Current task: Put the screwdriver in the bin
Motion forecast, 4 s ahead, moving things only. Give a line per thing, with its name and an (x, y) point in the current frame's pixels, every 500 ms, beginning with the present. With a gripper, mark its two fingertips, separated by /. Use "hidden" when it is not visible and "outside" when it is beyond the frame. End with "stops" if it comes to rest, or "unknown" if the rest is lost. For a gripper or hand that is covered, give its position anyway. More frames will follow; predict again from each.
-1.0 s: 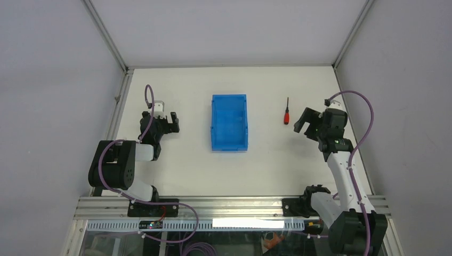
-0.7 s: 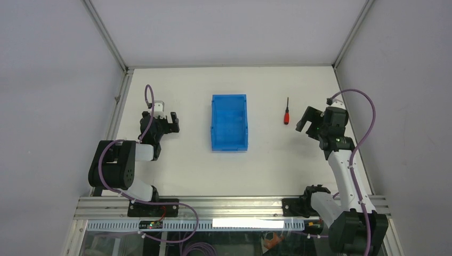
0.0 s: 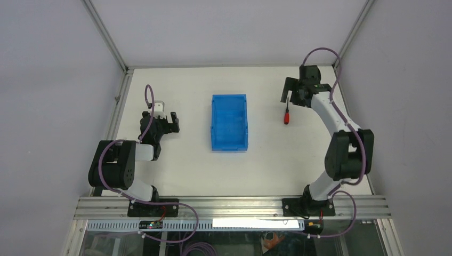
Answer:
red-handled screwdriver: (287, 112) (287, 112) (292, 106) (272, 99) (234, 106) (228, 121) (230, 127) stops
robot's right gripper: (284, 101)/(303, 104) (286, 114)/(290, 115) (292, 108)/(293, 108) (270, 98)/(271, 98) (231, 105)/(233, 105) (229, 122)/(230, 122) (228, 131)/(236, 127) (223, 107)/(243, 100) (287, 93)/(310, 95)

